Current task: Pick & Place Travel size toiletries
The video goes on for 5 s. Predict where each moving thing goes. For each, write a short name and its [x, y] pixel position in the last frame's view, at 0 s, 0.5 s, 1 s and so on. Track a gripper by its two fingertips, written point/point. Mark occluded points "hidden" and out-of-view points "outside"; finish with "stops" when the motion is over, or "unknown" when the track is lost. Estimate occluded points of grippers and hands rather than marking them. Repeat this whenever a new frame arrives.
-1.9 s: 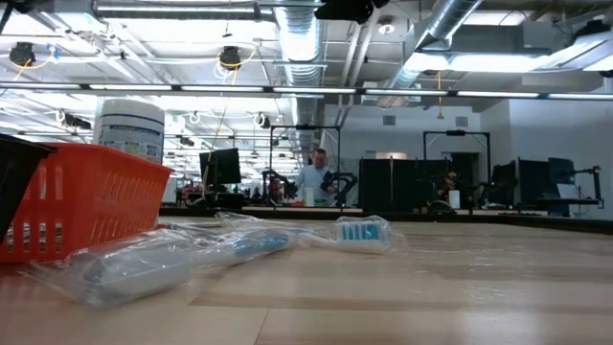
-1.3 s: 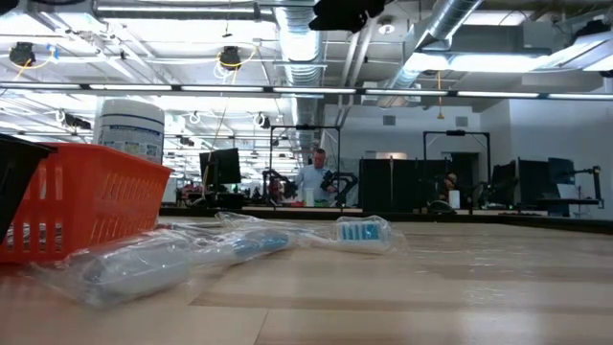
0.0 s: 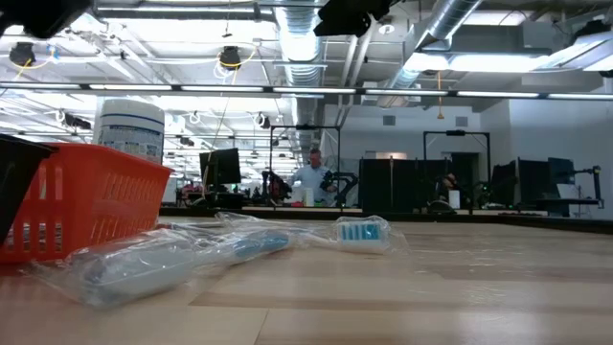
black comb: hidden hidden hidden hidden hidden [198, 218] hidden [230, 226] hidden hidden hidden
robot's left gripper: outside [108, 36]/[109, 35] [186, 84]/[186, 84] [171, 141]/[171, 141] [177, 183]/[177, 183] [198, 215]/[198, 215] [245, 220]/[245, 220] [248, 221]/[248, 221] [249, 223]/[250, 223] [258, 198]/[258, 198] [249, 220]/[249, 220]
robot's right gripper: [320, 16]/[315, 32] [324, 27]/[319, 44] [326, 41]/[321, 61] [351, 34]/[343, 58] outside/[352, 13] [340, 30]/[334, 55] [326, 95]/[322, 115] [324, 172]/[320, 190] [307, 181]/[306, 180] [306, 179]/[304, 178] [298, 170]/[297, 170]

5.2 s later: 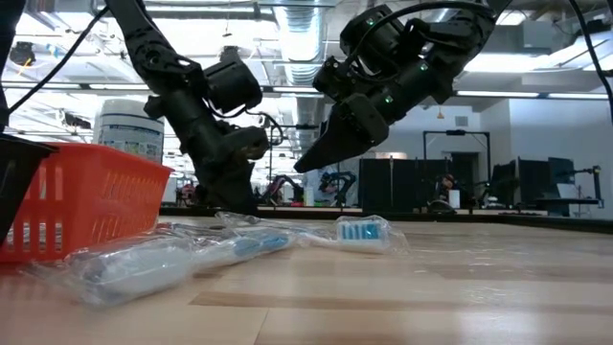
robot's left gripper: [248, 229]/[248, 229] [254, 201]/[254, 201] [244, 220]/[244, 220] [232, 232]/[232, 232] [230, 236]/[230, 236] [239, 231]/[239, 231] [246, 215]/[246, 215] [243, 219]/[243, 219] [238, 224]/[238, 224] stops
robot's right gripper: [297, 168]/[296, 168] [299, 171]/[297, 170] [299, 171]/[297, 170] [296, 167]/[294, 166] [285, 219]/[284, 212] [286, 222]/[285, 212] [286, 223]/[284, 213] [283, 221]/[282, 210] [278, 216]/[278, 206] [277, 226]/[279, 212] [262, 226]/[264, 213]

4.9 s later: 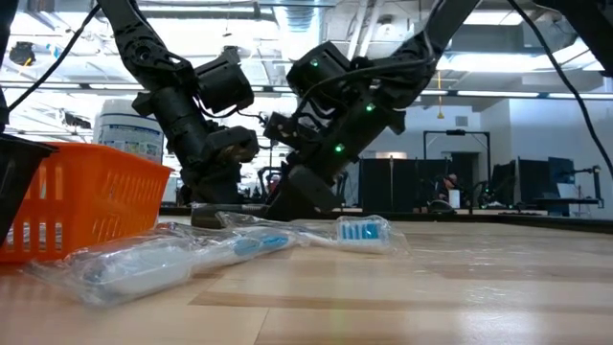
black comb: [243, 216] [244, 214] [249, 177] [245, 122] hidden hidden hidden [249, 21] [162, 34] [19, 41] [17, 69]
robot's left gripper: [236, 226]/[236, 226] [236, 226]/[236, 226] [248, 142]/[248, 142] [216, 47]/[215, 47] outside outside outside outside [180, 30]/[180, 30] outside outside
robot's right gripper: [262, 226]/[266, 213] [269, 227]/[269, 224] [282, 219]/[282, 218] [264, 68]/[264, 68] outside outside outside outside outside outside outside

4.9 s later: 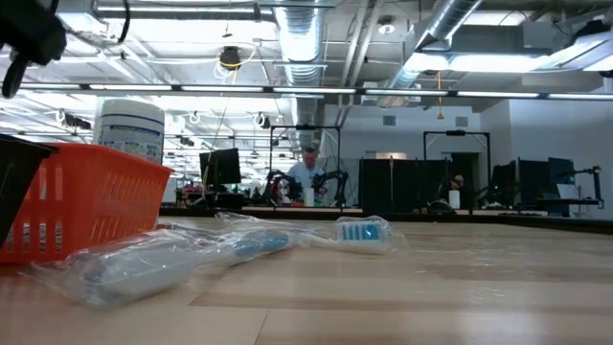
wrapped teal and white toothbrush: [184, 261] [184, 261] [184, 261] [184, 261] [186, 261] [187, 261] [189, 261] [190, 261] [191, 261] [194, 259] [215, 253]
robot's left gripper: outside outside outside outside [49, 70]/[35, 42] [50, 103]/[35, 80] [51, 91]/[33, 64] [48, 82]/[24, 52] [54, 73]/[29, 42] [72, 68]/[49, 37] [80, 61]/[59, 31]
robot's right gripper: outside outside outside outside/[336, 5] [315, 88]/[317, 111] [296, 151]/[301, 169] [275, 192]/[292, 195] [287, 205]/[305, 209] [299, 216]/[318, 218] [298, 217]/[319, 218] [300, 254]/[320, 247]

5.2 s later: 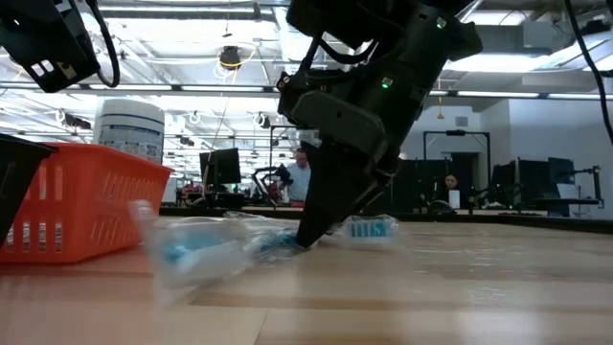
wrapped teal and white toothbrush: [228, 250] [327, 233] [412, 223] [428, 239] [428, 246] stops
wrapped blue and white toothbrush: [315, 231] [326, 197] [334, 172] [330, 199] [330, 228] [334, 228] [339, 227] [338, 224] [318, 195] [279, 132] [283, 122]
robot's left gripper: [81, 60]/[59, 30] [81, 59]/[59, 28] [82, 57]/[59, 25] [82, 56]/[60, 25] [82, 56]/[60, 25] [82, 55]/[60, 24] [87, 55]/[65, 24] [90, 50]/[67, 19] [156, 53]/[142, 32] [248, 66]/[239, 57] [270, 130]/[262, 130]
robot's right gripper: [312, 258]/[326, 252] [331, 246]/[333, 244] [337, 183]/[338, 183] [316, 181]/[317, 181] [339, 201]/[340, 201] [354, 229]/[358, 224] [353, 234]/[358, 227] [353, 234]/[355, 232] [335, 213]/[336, 213] [288, 134]/[289, 135] [298, 129]/[298, 130]

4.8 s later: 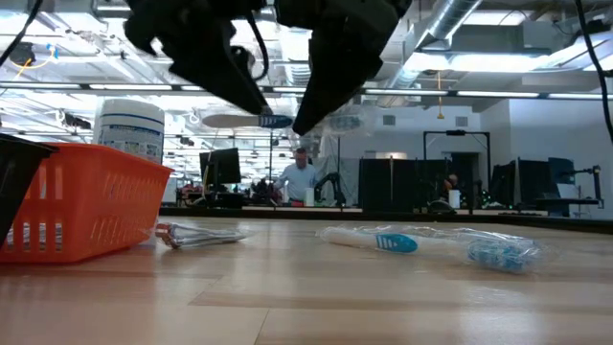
wrapped blue and white toothbrush: [284, 122] [282, 122] [254, 110] [225, 98] [203, 89] hidden hidden hidden hidden hidden hidden
robot's left gripper: [268, 113]/[259, 110] [266, 127]/[261, 125] [248, 127]/[248, 127] [208, 145]/[207, 145] [180, 78]/[179, 77] outside outside outside outside outside outside
robot's right gripper: [298, 133]/[298, 133] [296, 132]/[297, 132] [288, 118]/[289, 120] [293, 77]/[289, 84] outside outside outside outside outside outside outside

